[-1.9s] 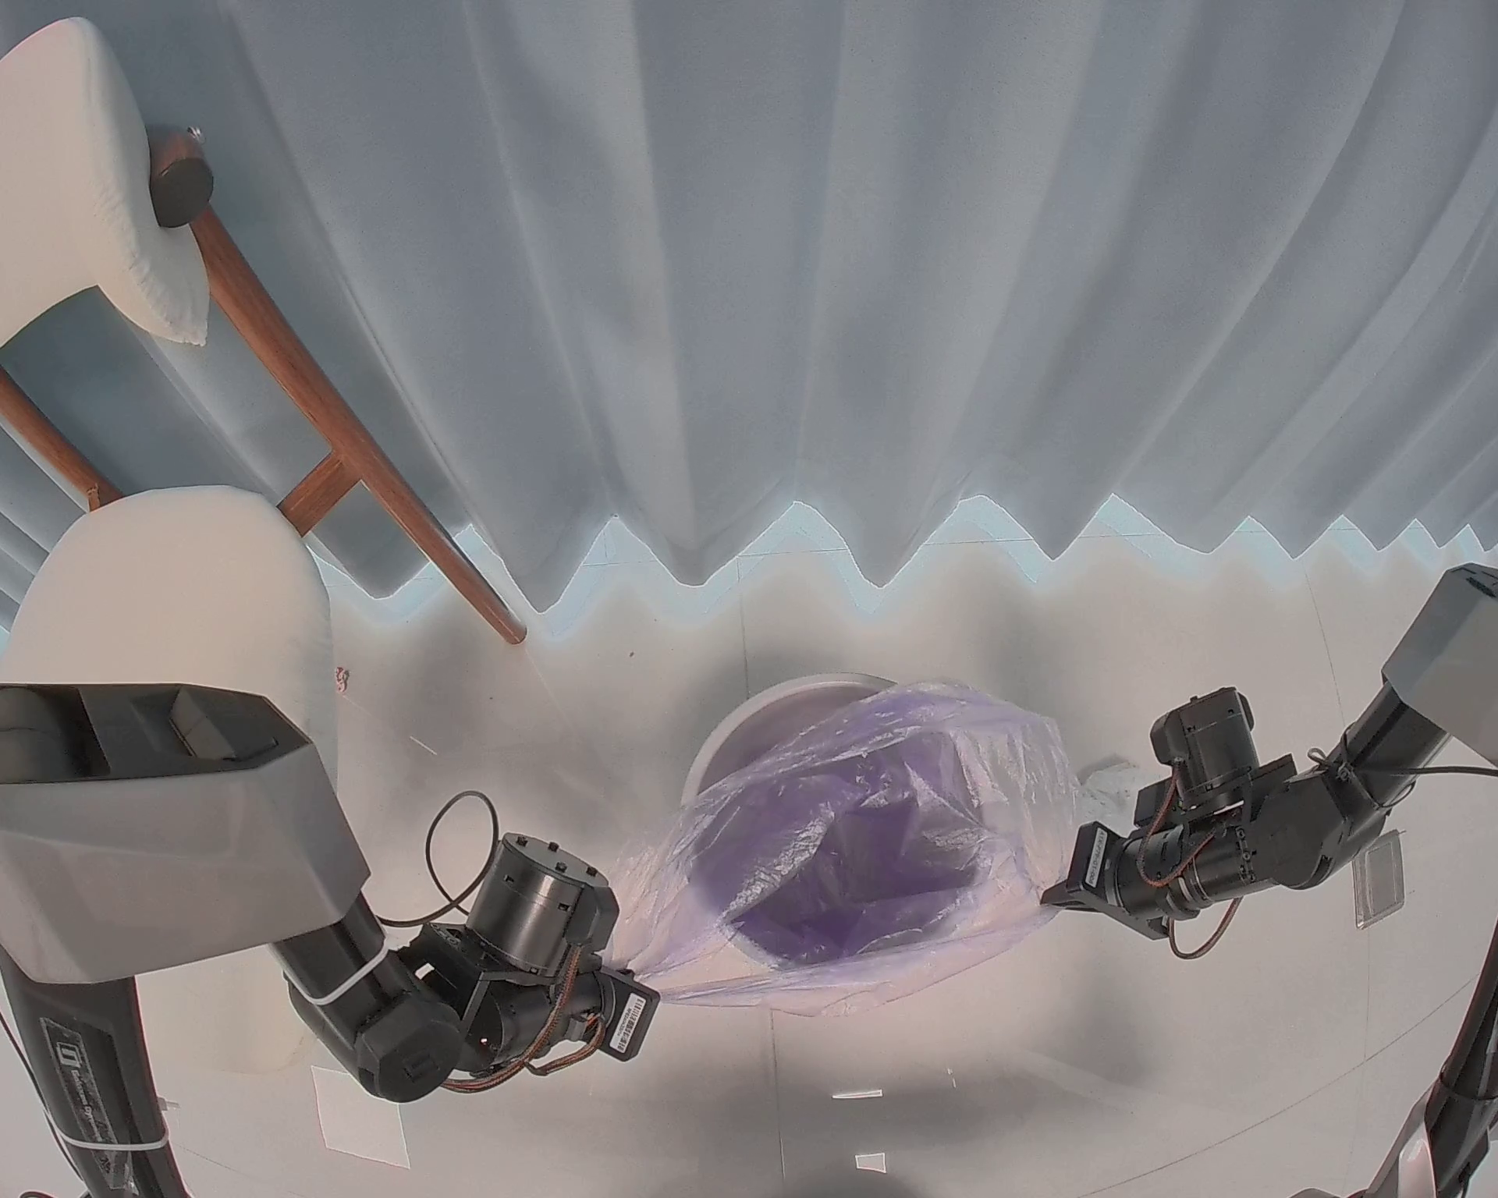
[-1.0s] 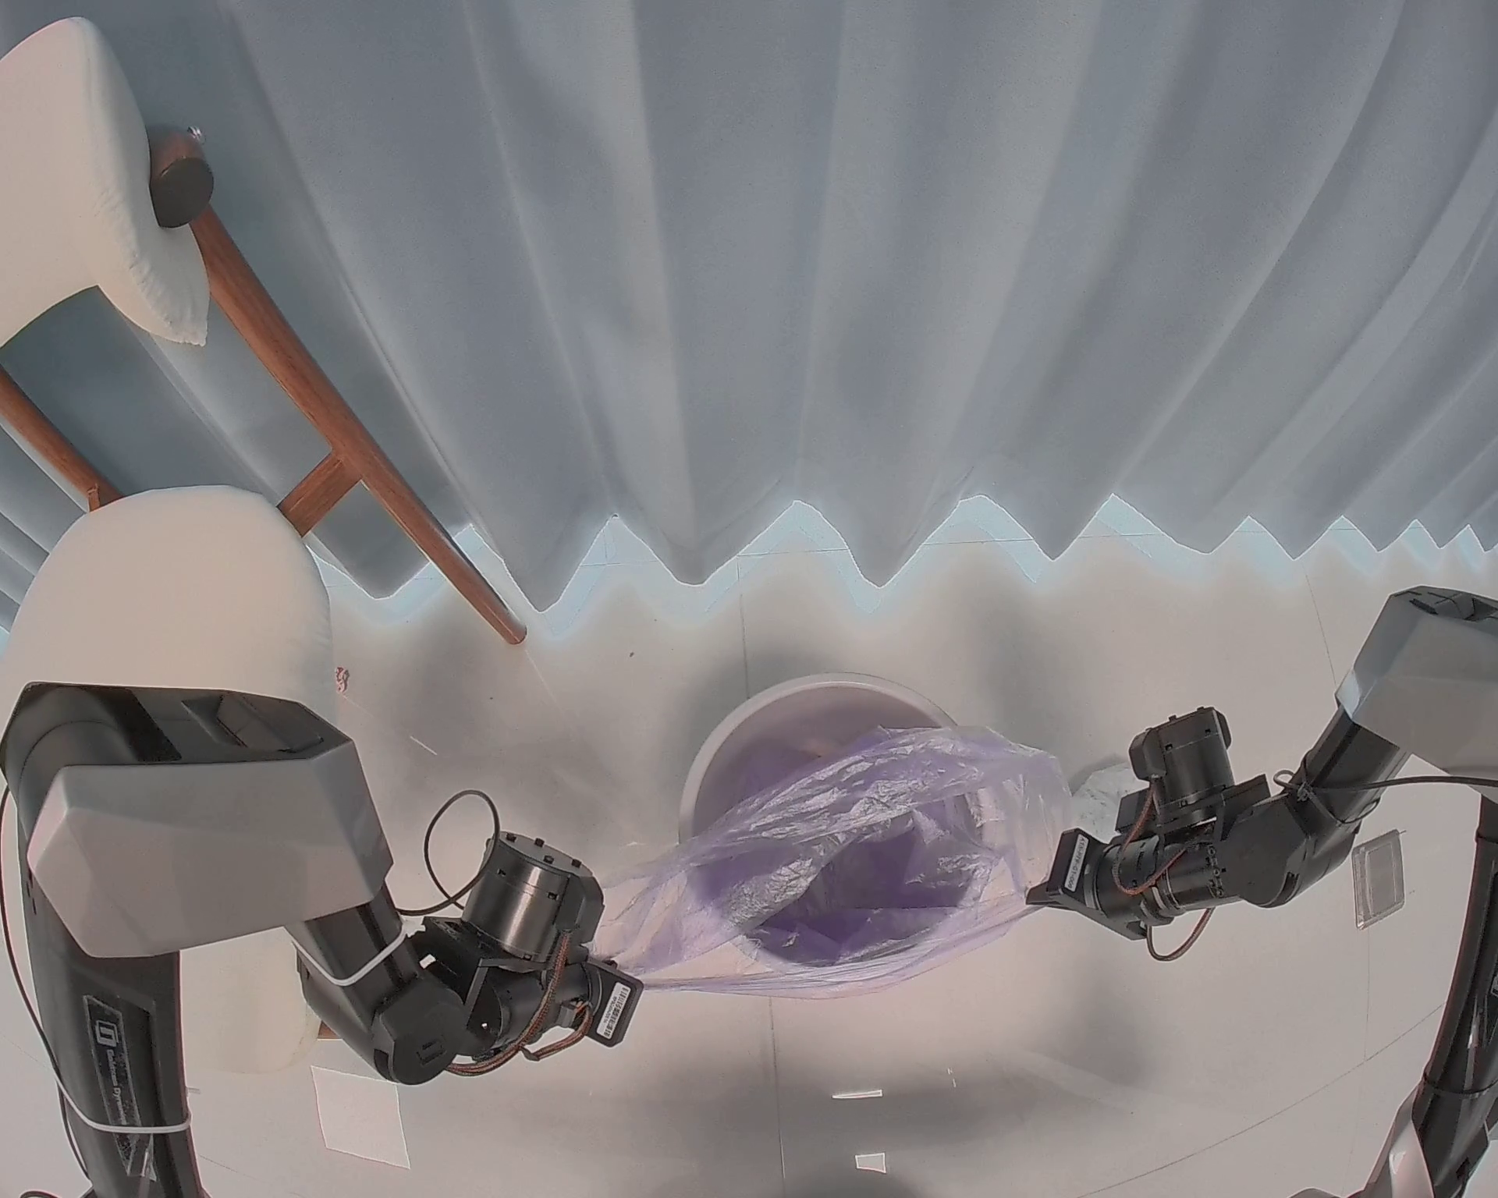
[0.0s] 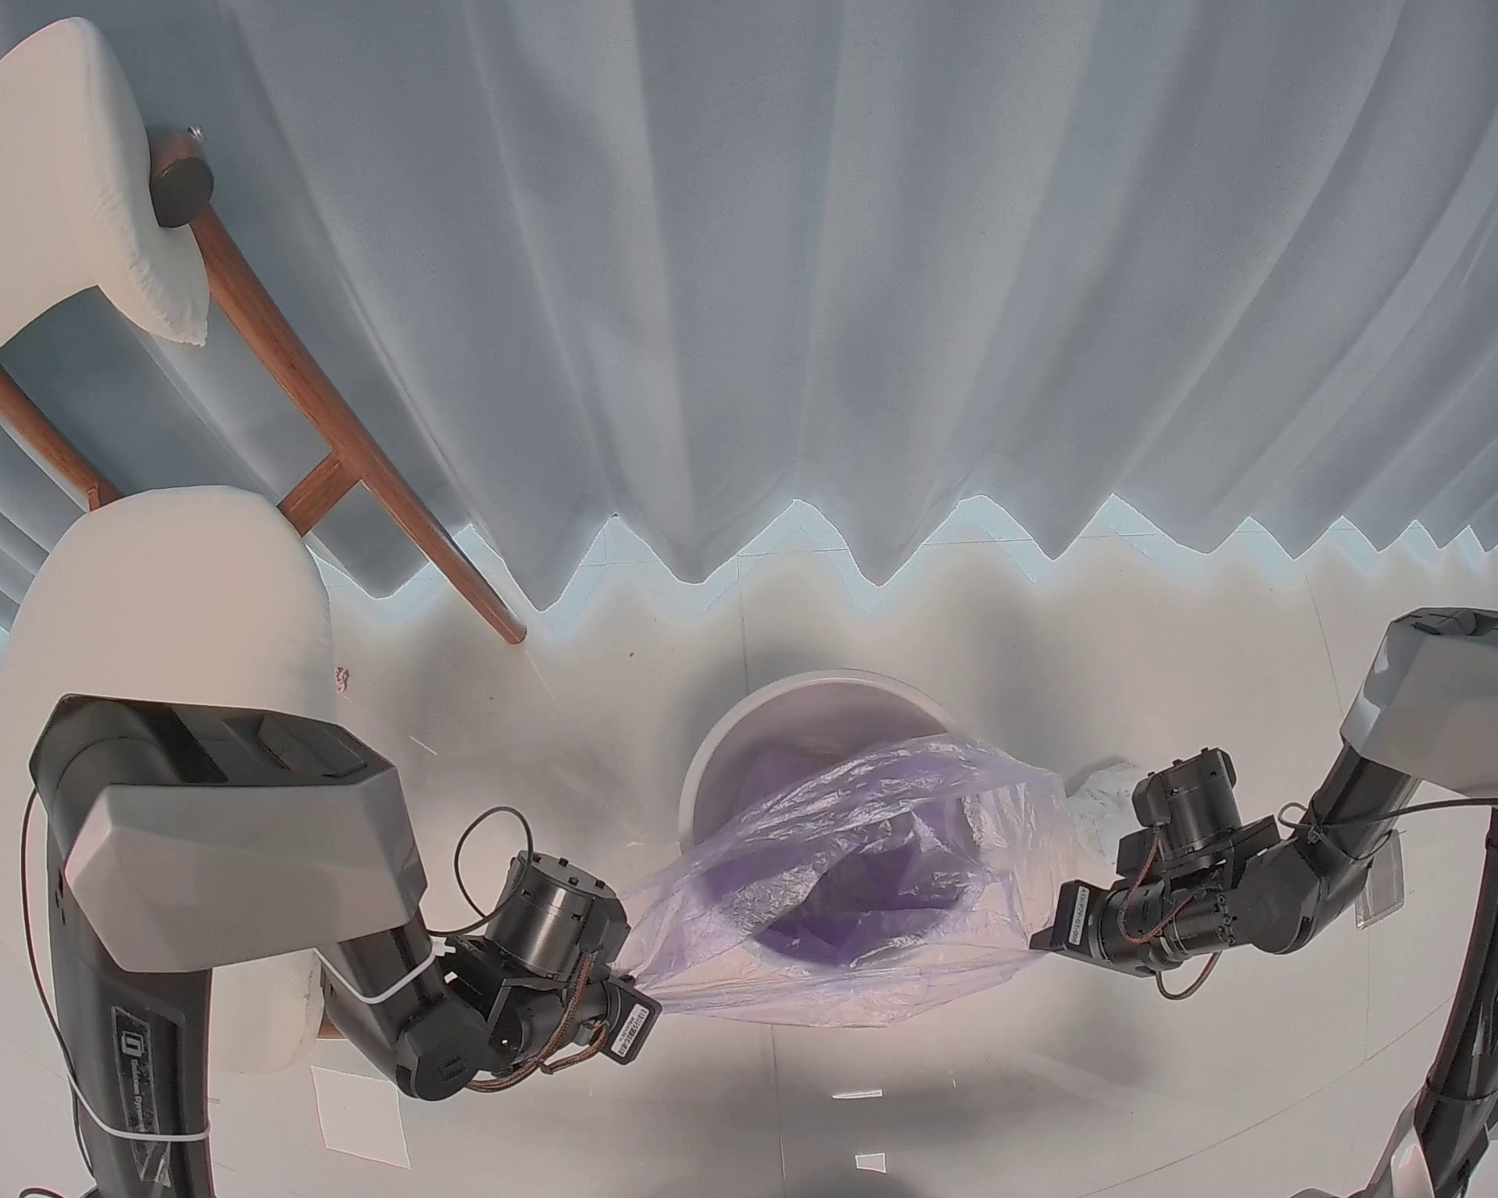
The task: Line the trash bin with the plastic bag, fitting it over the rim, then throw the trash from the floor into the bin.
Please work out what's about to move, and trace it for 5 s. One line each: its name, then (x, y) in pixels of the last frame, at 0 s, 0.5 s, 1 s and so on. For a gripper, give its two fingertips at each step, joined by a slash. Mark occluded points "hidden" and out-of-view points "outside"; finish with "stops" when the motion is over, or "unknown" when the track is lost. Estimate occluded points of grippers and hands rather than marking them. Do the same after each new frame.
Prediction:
robot's left gripper: (622, 975)/(627, 978) (617, 979)/(622, 983) (625, 949)/(630, 952) (630, 887)/(636, 890) (663, 825)/(668, 827) (615, 829)/(718, 880) (589, 851)/(697, 918) (618, 878)/(738, 976) (559, 902)/(690, 997) (610, 833)/(732, 906) (657, 884)/(768, 992)
robot's right gripper: (1033, 951)/(1038, 952) (1037, 968)/(1042, 969) (1025, 935)/(1030, 936) (1016, 905)/(1021, 906) (1015, 888)/(1019, 889) (991, 911)/(1072, 926) (1021, 914)/(1104, 925) (1068, 904)/(1151, 913) (1134, 906)/(1214, 909) (1158, 884)/(1237, 870) (1147, 870)/(1226, 856)

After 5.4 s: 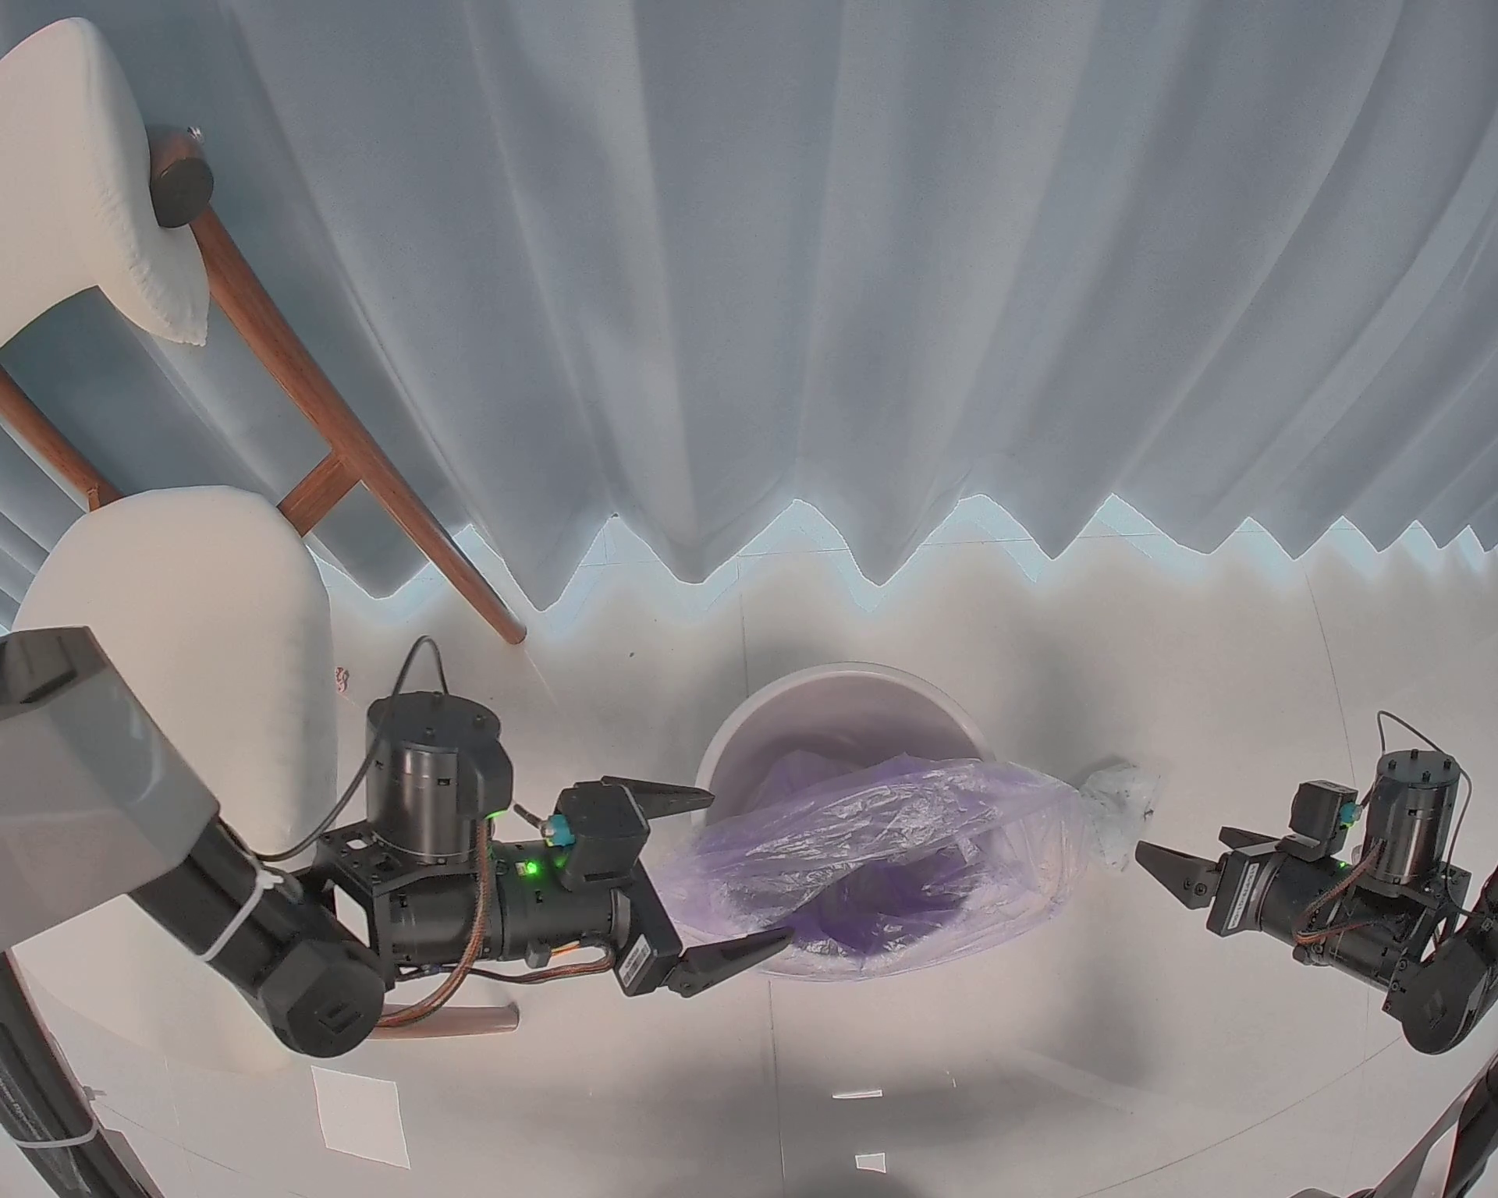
purple plastic bag: (859, 866) (859, 866) (861, 861) (861, 857) (861, 853) (861, 847) (858, 836) (844, 805) (836, 786) stops
robot's left gripper: (709, 796)/(786, 926) (734, 797)/(805, 911) (780, 828)/(784, 833) (779, 779)/(783, 785) (769, 776)/(774, 781) (767, 777)/(771, 783) (746, 743)/(750, 749) (731, 660)/(736, 664) (699, 637)/(703, 640) (698, 614)/(703, 615) (708, 623)/(713, 622)
robot's right gripper: (1140, 861)/(1220, 848) (1137, 859)/(1216, 847) (1126, 862)/(1207, 838) (1078, 847)/(1156, 812) (1056, 884)/(1132, 840) (1033, 867)/(1110, 826) (1063, 739)/(1067, 738) (1018, 657)/(1023, 655) (990, 637)/(994, 637) (981, 647)/(984, 648) (990, 649)/(993, 652)

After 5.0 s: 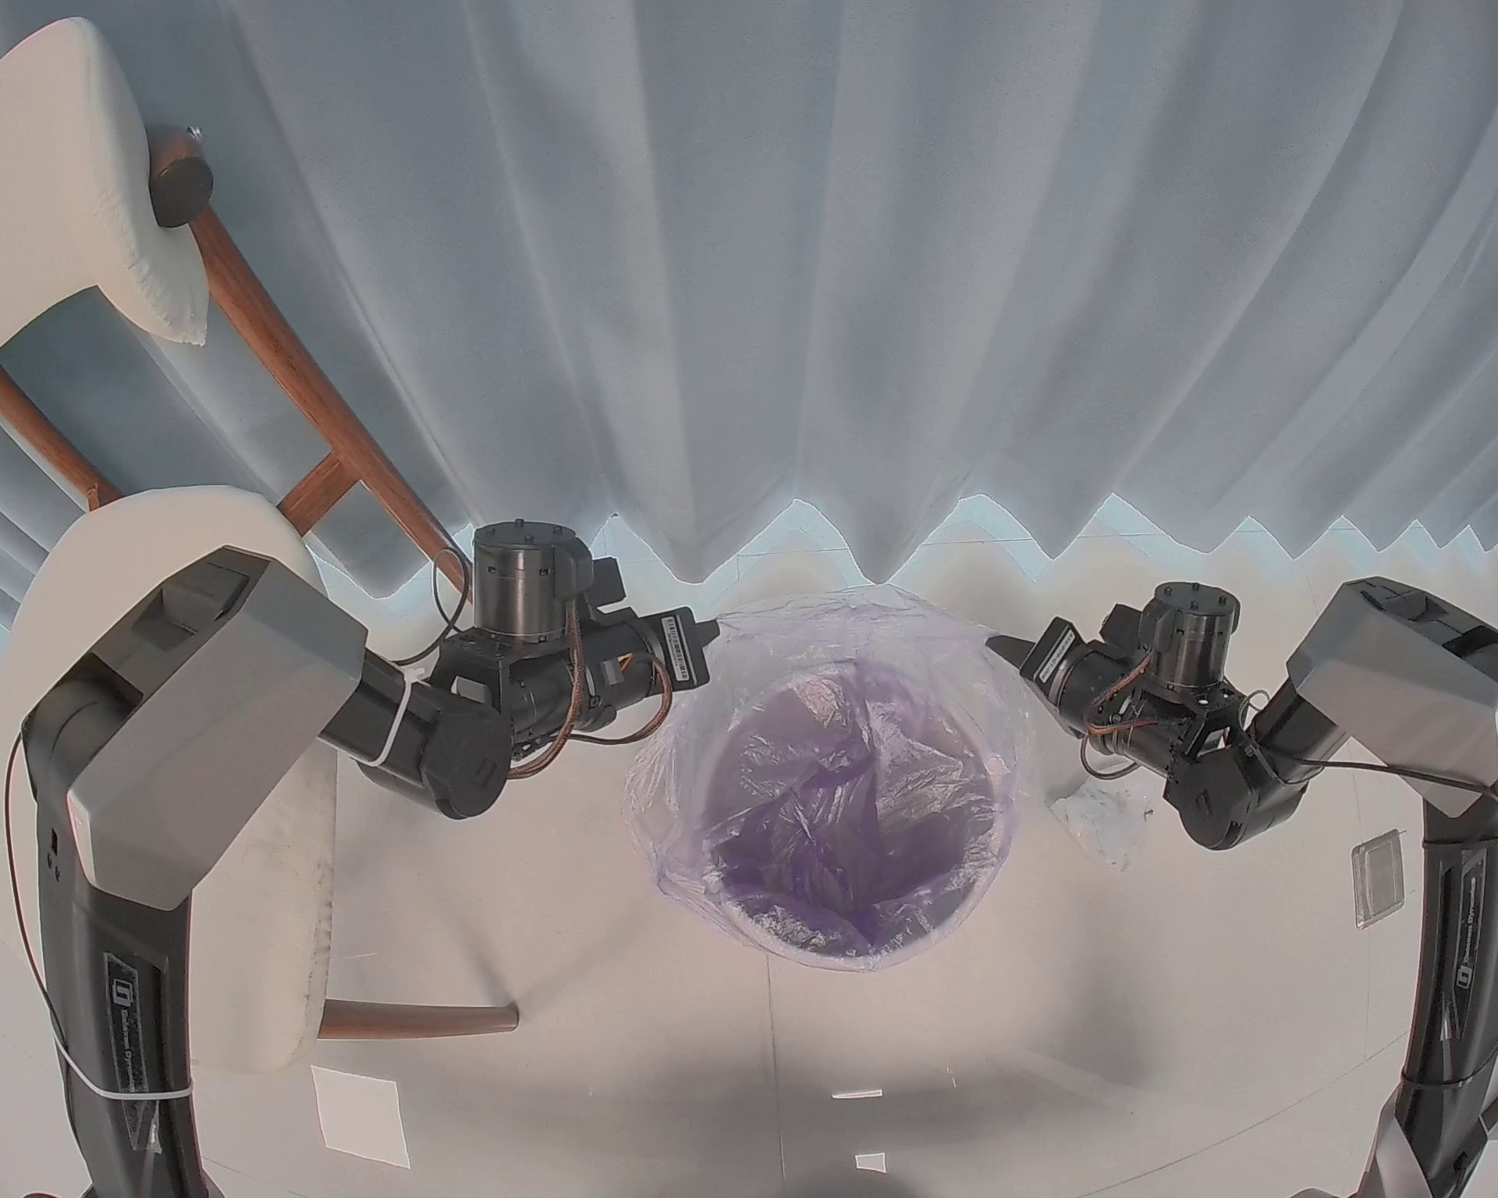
purple plastic bag: (838, 779) (838, 789) (838, 804) stops
robot's left gripper: (708, 623)/(713, 622) (708, 629)/(712, 627) (705, 658)/(709, 656) (695, 682)/(699, 680) (691, 703)/(695, 702) (656, 724)/(716, 694) (617, 698)/(698, 648) (612, 735)/(698, 686) (622, 768)/(702, 727) (651, 772)/(655, 770) (656, 795)/(660, 793)
robot's right gripper: (990, 649)/(993, 652) (990, 632)/(993, 636) (986, 666)/(989, 669) (985, 706)/(988, 709) (984, 725)/(987, 728) (985, 718)/(1000, 738) (1031, 678)/(1063, 748) (1054, 701)/(1085, 771) (1058, 717)/(1088, 786) (1062, 720)/(1093, 789) (1057, 772)/(1097, 833)

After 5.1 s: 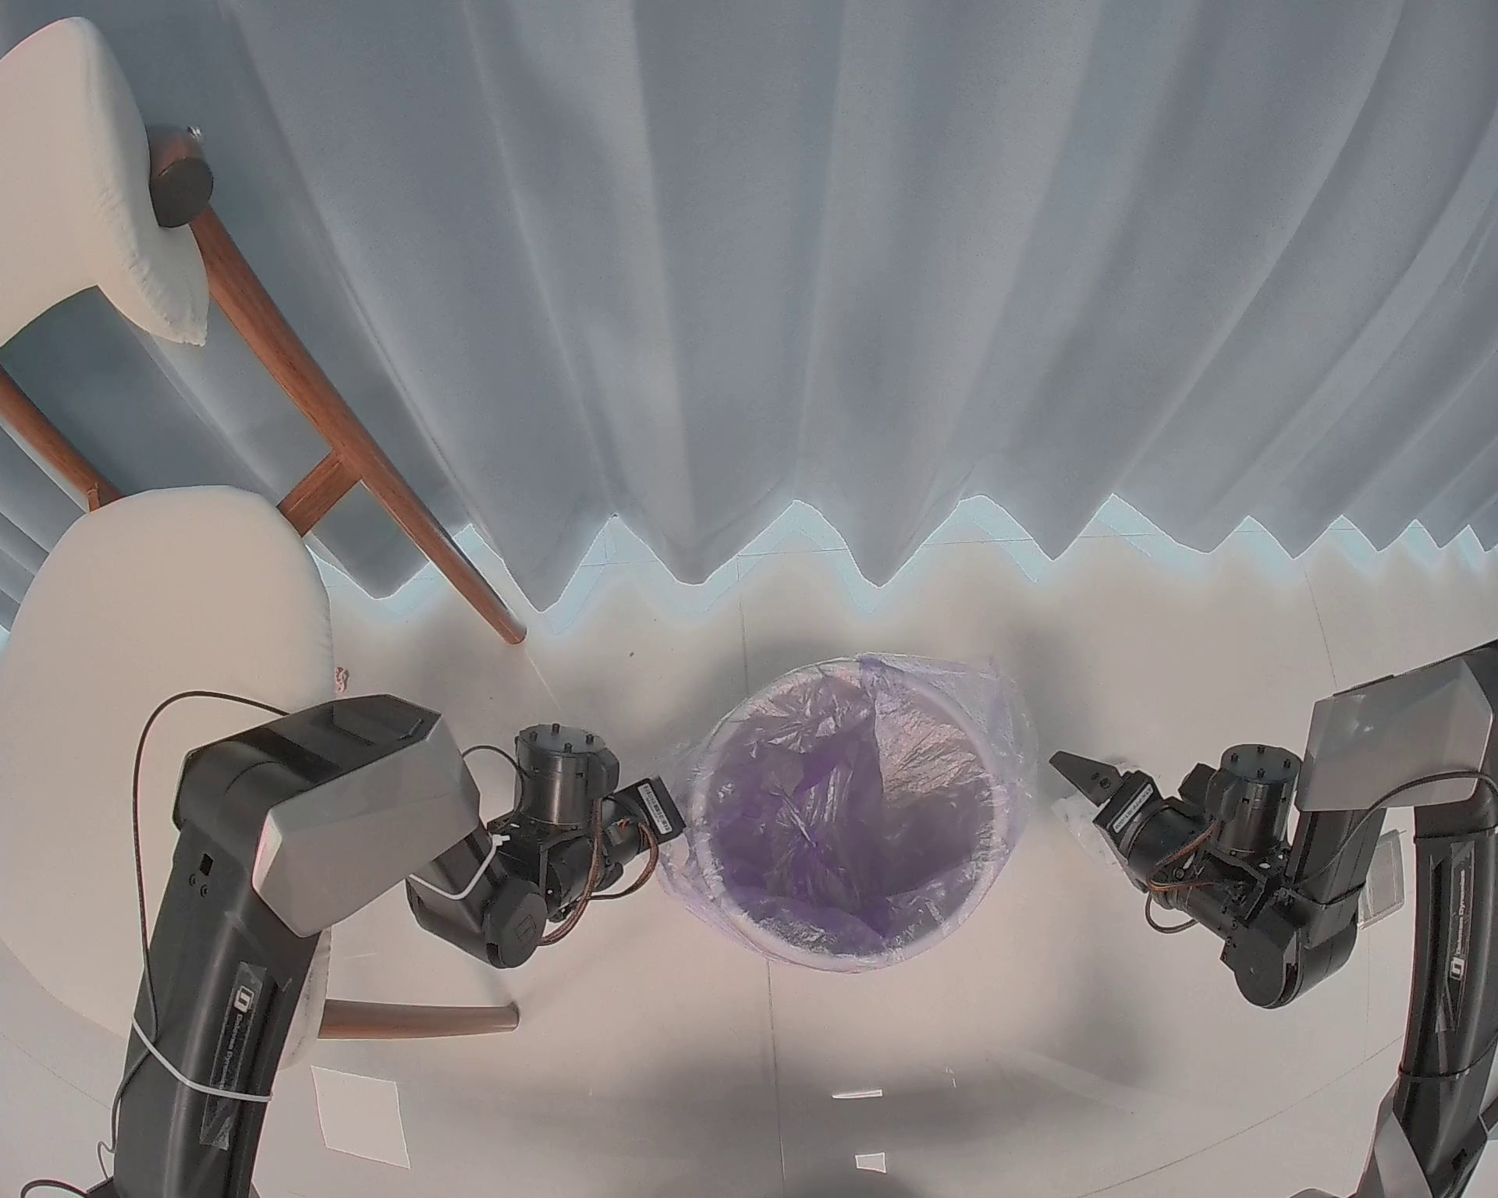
robot's left gripper: (660, 791)/(664, 789) (664, 792)/(668, 790) (666, 788)/(670, 787) (676, 791)/(680, 791) (677, 805)/(686, 808) (616, 796)/(710, 805) (556, 799)/(653, 800) (612, 791)/(722, 800) (610, 710)/(731, 721) (545, 611)/(672, 625) (471, 546)/(597, 558)
robot's right gripper: (1053, 770)/(1094, 831) (1020, 777)/(1063, 834) (1006, 807)/(1010, 810) (1007, 810)/(1011, 811) (1005, 806)/(1030, 815) (1011, 795)/(1078, 823) (1068, 776)/(1130, 811) (1131, 769)/(1190, 814) (1118, 761)/(1181, 800) (1107, 791)/(1172, 822) (1090, 779)/(1157, 810)

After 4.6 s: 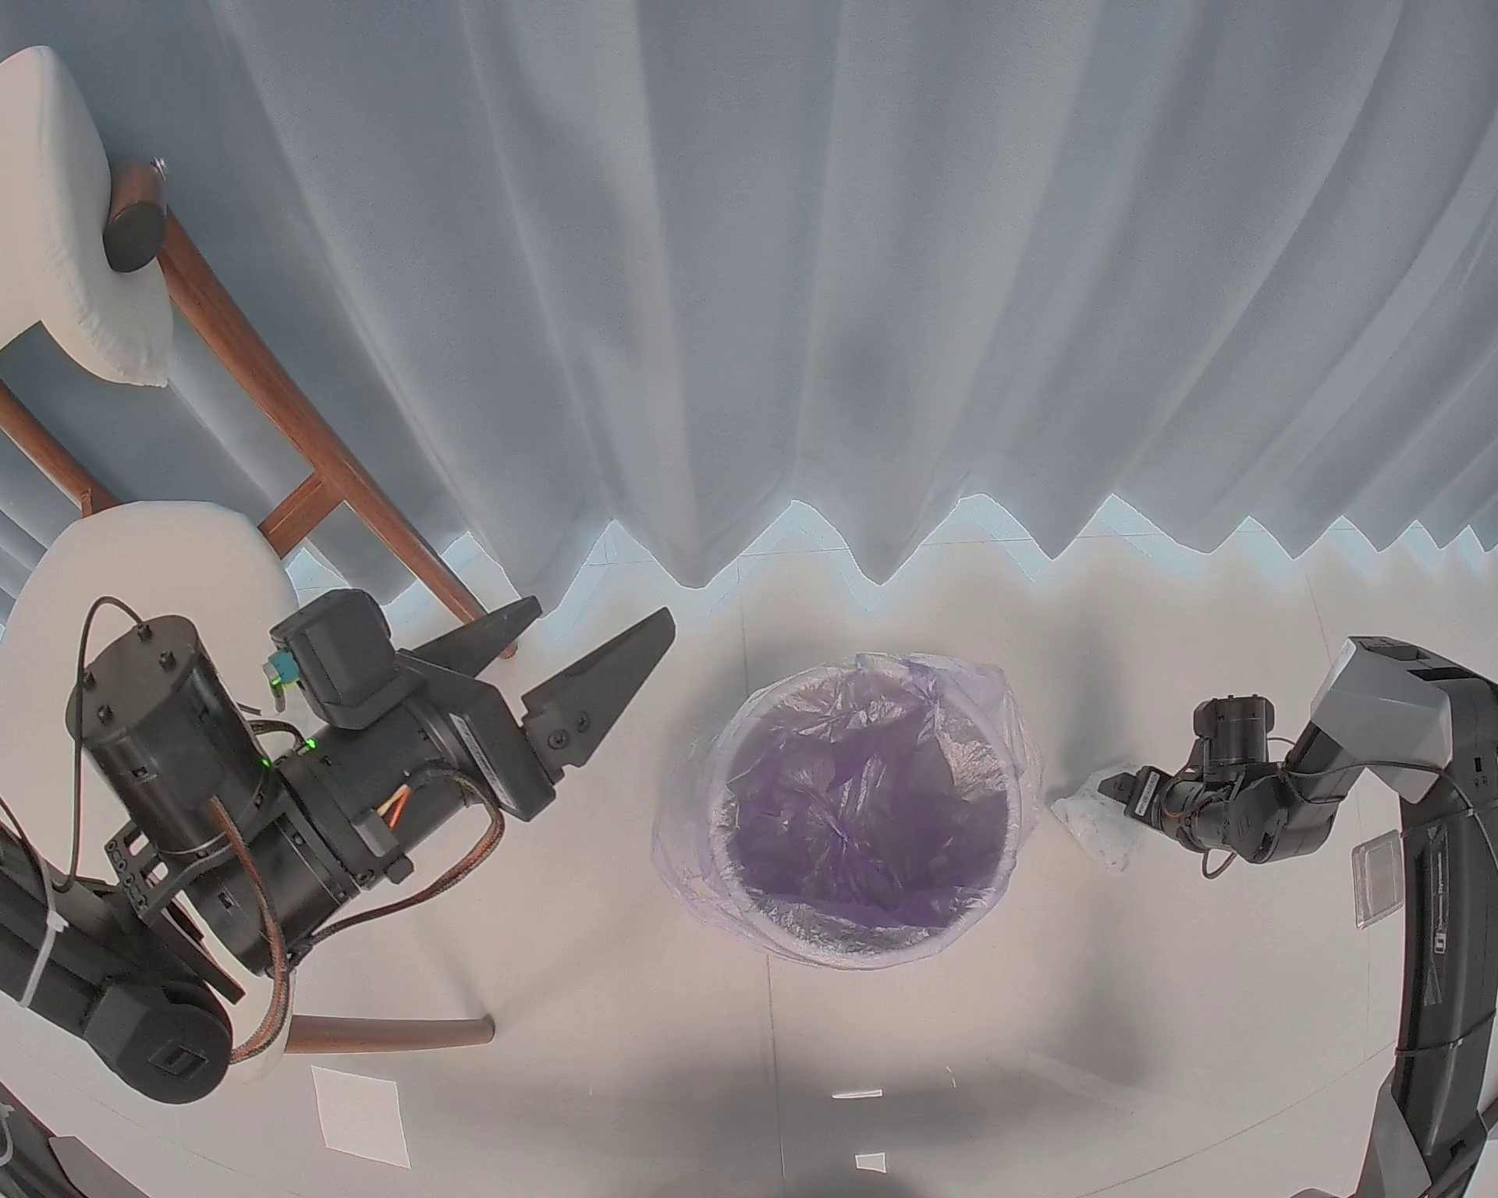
small white bag of trash: (1102, 812) (1102, 814) (1100, 816) (1107, 806) (1136, 786) (1166, 765) (1111, 740) (1052, 717) (976, 697) (933, 693) (903, 711)
robot's left gripper: (530, 599)/(657, 614) (459, 531)/(585, 542) (432, 504)/(557, 511) (421, 506)/(547, 519) (391, 523)/(514, 545) (356, 496)/(476, 519) (307, 528)/(417, 563) (249, 622)/(345, 683) (182, 701)/(271, 766) (118, 724)/(207, 769) (108, 866)/(209, 923)
robot's right gripper: (1104, 792)/(1170, 823) (1089, 778)/(1156, 810) (1096, 771)/(1160, 806) (1121, 781)/(1126, 784) (1141, 764)/(1146, 767) (1185, 724)/(1191, 728) (1155, 677)/(1162, 681) (1060, 625)/(1068, 626) (980, 611)/(988, 610) (938, 610)/(946, 608) (899, 628)/(907, 624)

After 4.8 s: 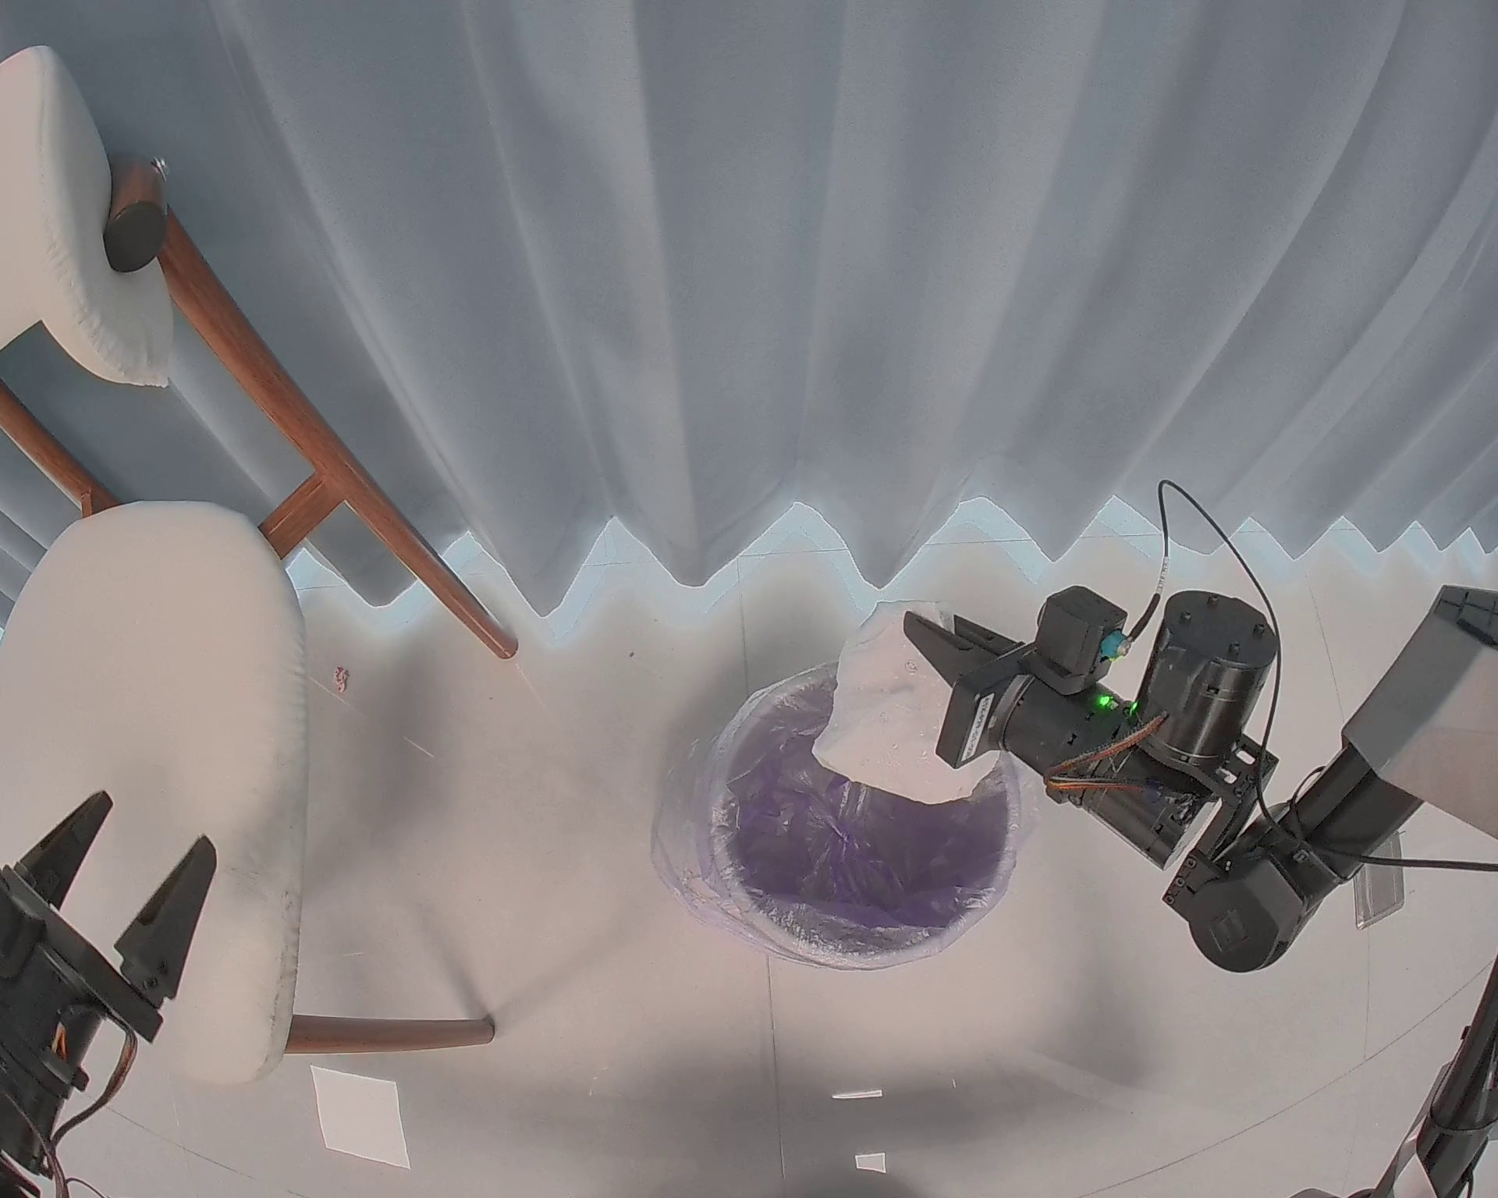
small white bag of trash: (908, 707) (896, 717) (890, 727) (888, 757) (881, 791) (873, 805) (866, 810) (855, 794) stops
robot's left gripper: (104, 797)/(201, 844) (107, 949)/(213, 1019) (64, 1007)/(169, 1053) (82, 1014)/(187, 1071) stops
robot's right gripper: (908, 630)/(915, 626) (897, 642)/(904, 637) (895, 645)/(903, 640) (884, 692)/(891, 687) (875, 728)/(882, 723) (859, 751)/(866, 747) (860, 755)/(867, 752) (846, 759)/(874, 743) (832, 783)/(922, 730) (918, 751)/(1018, 691) (1103, 764)/(1200, 700)

